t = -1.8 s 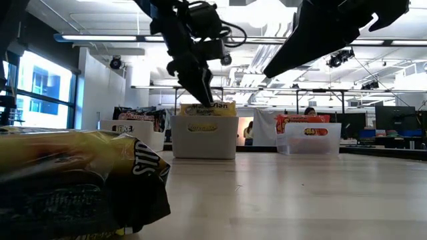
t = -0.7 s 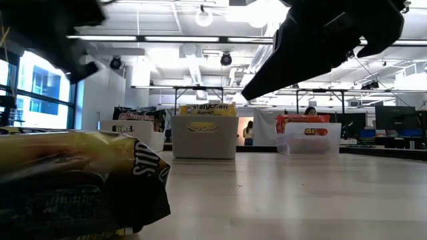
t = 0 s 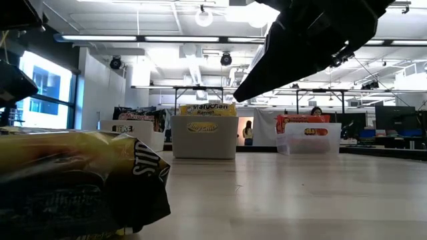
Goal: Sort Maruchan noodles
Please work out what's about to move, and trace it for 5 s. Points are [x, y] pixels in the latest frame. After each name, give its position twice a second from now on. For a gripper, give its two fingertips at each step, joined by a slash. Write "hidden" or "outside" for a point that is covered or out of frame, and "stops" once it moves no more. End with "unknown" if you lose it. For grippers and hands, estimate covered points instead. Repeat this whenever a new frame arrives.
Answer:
black and yellow Fire Noodle packet: [73, 185] [64, 180] [55, 186] [55, 186] [55, 186] [66, 178] [89, 147] [99, 134] [106, 127] [110, 123] [105, 117]
robot's left gripper: outside outside [15, 109]/[15, 109] outside outside outside [70, 77]/[70, 77] [113, 46]/[113, 46] [116, 48]/[116, 48] [122, 48]/[122, 48] [122, 50]/[122, 50]
robot's right gripper: [235, 98]/[235, 98] [237, 98]/[237, 98] [216, 99]/[216, 101] [181, 72]/[186, 99] [179, 69]/[184, 95] [177, 66]/[183, 93] [172, 26]/[171, 68] [181, 25]/[175, 74] outside/[168, 68] [154, 26]/[156, 109] [144, 28]/[146, 100]

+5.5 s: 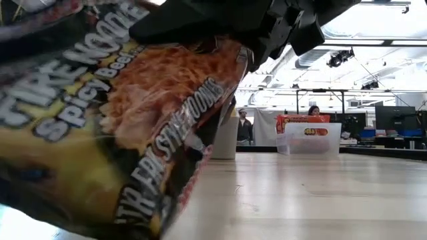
black and yellow Fire Noodle packet: [101, 111] [92, 74] [87, 35] [92, 39] [94, 44] [86, 32] [84, 30] [71, 39] [89, 51] [106, 69] [117, 86]
robot's left gripper: [113, 13]/[102, 9] outside outside [71, 1]/outside [107, 4]/outside [110, 34]/outside [102, 17]/outside [73, 24]/[62, 10] [95, 42]/[89, 36] [105, 63]/[101, 62] [130, 81]/[128, 80]
robot's right gripper: [138, 38]/[139, 86] [122, 20]/[121, 47] outside/[127, 6] outside/[128, 11] outside/[127, 14] outside/[122, 10] outside/[120, 6] outside/[131, 23] [168, 43]/[165, 50] [176, 78]/[176, 79] [178, 80]/[178, 80]

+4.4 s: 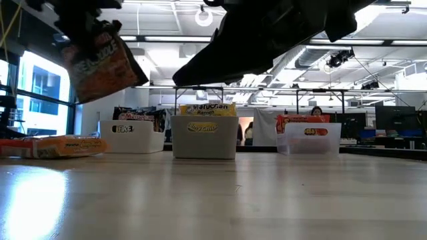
black and yellow Fire Noodle packet: [103, 65] [114, 82] [125, 99] [132, 112] [131, 117] [130, 124] [125, 128] stops
robot's left gripper: [100, 63]/[96, 61] [126, 77]/[123, 76] [130, 103]/[128, 103] [133, 107]/[131, 106] [132, 115]/[130, 114] [128, 123]/[126, 123] [130, 117]/[126, 118] [138, 99]/[135, 102] [140, 79]/[140, 80] [130, 67]/[130, 66] [81, 90]/[80, 90]
robot's right gripper: [177, 79]/[176, 79] [177, 81]/[177, 81] [180, 80]/[180, 81] [181, 82]/[181, 82] [181, 83]/[181, 83] [183, 85]/[183, 85] [182, 85]/[182, 85] [180, 88]/[180, 88] stops

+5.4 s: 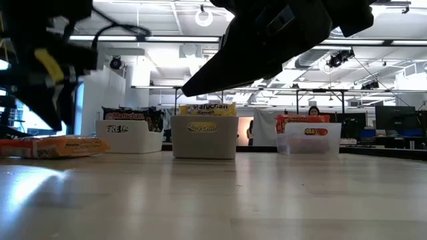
orange Saucy Noods packet: [52, 147] [56, 140] [53, 140] [44, 146] [44, 146] [42, 146] [41, 143] [57, 128] [89, 129] [82, 149] [79, 152]
robot's left gripper: [71, 122]/[62, 128] [66, 141]/[56, 150] [45, 151]/[45, 152] [100, 84]/[100, 84] [56, 118]/[48, 120] [53, 135]/[37, 149] [42, 139]/[41, 139] [71, 105]/[71, 105] [81, 90]/[81, 90] [26, 122]/[2, 117] [27, 121]/[28, 113]
robot's right gripper: [184, 92]/[184, 92] [184, 91]/[184, 92] [209, 108]/[209, 108] [225, 76]/[225, 76] [225, 77]/[225, 77] [225, 77]/[225, 77] [225, 78]/[225, 78] [221, 78]/[222, 79] [191, 100]/[197, 103] [187, 100]/[196, 111] [189, 99]/[197, 110]

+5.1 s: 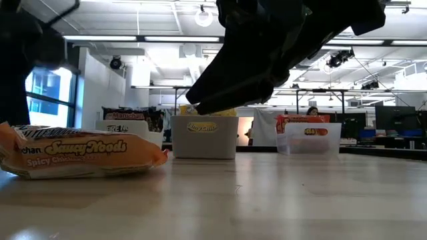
orange Saucy Noods packet: [79, 152] [89, 152] [98, 153] [102, 155] [104, 153] [104, 146] [103, 139] [102, 139] [103, 139] [93, 137] [78, 134]
robot's left gripper: [19, 138]/[25, 132] [54, 159]/[64, 147] [80, 151]/[89, 139] [87, 161]/[89, 157] [120, 122]/[120, 122] [131, 105]/[131, 105] [138, 96]/[138, 96] [139, 96]/[139, 96] [139, 96]/[139, 96] [139, 96]/[139, 96] [141, 79]/[140, 77]
robot's right gripper: [189, 99]/[197, 110] [187, 95]/[196, 107] [188, 96]/[196, 108] [188, 96]/[196, 108] [176, 95]/[188, 116] [142, 95]/[155, 133] [126, 73]/[143, 123] [126, 82]/[146, 131] [126, 87]/[148, 134] [120, 87]/[135, 115] [122, 88]/[132, 111]

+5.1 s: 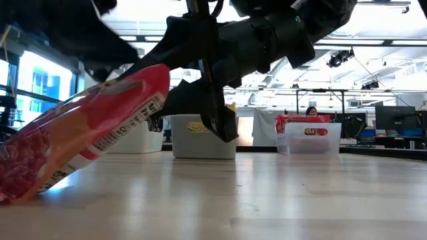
orange Saucy Noods packet: [75, 133] [189, 88] [240, 142] [243, 152] [231, 154] [219, 155] [214, 155] [214, 155] [216, 147] [225, 149] [234, 152]
robot's left gripper: [140, 63]/[138, 58] [115, 32]/[112, 26] [107, 35]/[107, 35] [103, 85]/[102, 83] [125, 104]/[125, 103] [148, 111]/[150, 102] [158, 150]/[166, 138] [169, 158]/[175, 141] [173, 154]/[167, 150] [177, 145]/[177, 145] [201, 118]/[201, 118]
robot's right gripper: [122, 87]/[133, 109] [177, 42]/[181, 62] [232, 90]/[234, 97] [259, 124]/[263, 130] [243, 142]/[244, 143] [217, 142]/[217, 142] [205, 126]/[205, 126] [204, 125]/[204, 125] [204, 125]/[204, 125] [221, 124]/[226, 136] [229, 115]/[230, 145]

